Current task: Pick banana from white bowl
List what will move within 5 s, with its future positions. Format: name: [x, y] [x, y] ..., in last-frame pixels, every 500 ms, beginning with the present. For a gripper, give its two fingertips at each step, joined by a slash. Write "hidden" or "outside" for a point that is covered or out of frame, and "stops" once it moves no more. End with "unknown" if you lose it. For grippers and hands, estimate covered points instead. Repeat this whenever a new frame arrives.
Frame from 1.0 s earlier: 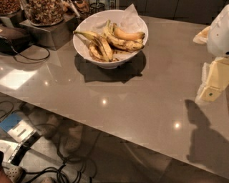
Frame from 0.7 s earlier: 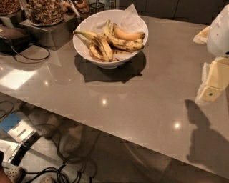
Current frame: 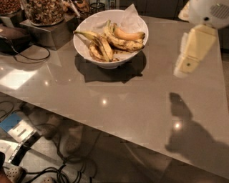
robot gripper: [180, 76]/[177, 73] [161, 62]/[159, 59] [147, 55]/[145, 51] [131, 47]/[130, 44] [124, 42]/[129, 36] [122, 41]/[132, 32] [119, 44]/[128, 34] [115, 47]/[124, 35] [113, 46]/[122, 35] stops

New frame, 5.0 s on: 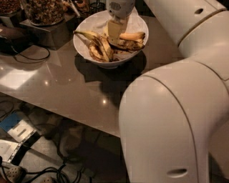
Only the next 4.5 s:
brown-spotted banana: [120, 42] [120, 42] [120, 42] [120, 42] [120, 42] [121, 38] [124, 35] [130, 34] [137, 36] [148, 50]
robot gripper: [113, 45]/[122, 34] [113, 47]/[122, 35] [113, 48]/[121, 37] [114, 50]/[121, 39] [114, 49]/[120, 40] [115, 46]/[121, 37] [119, 43]/[124, 35] [124, 41]/[129, 33] [131, 44]/[136, 35] [141, 57]/[145, 48]

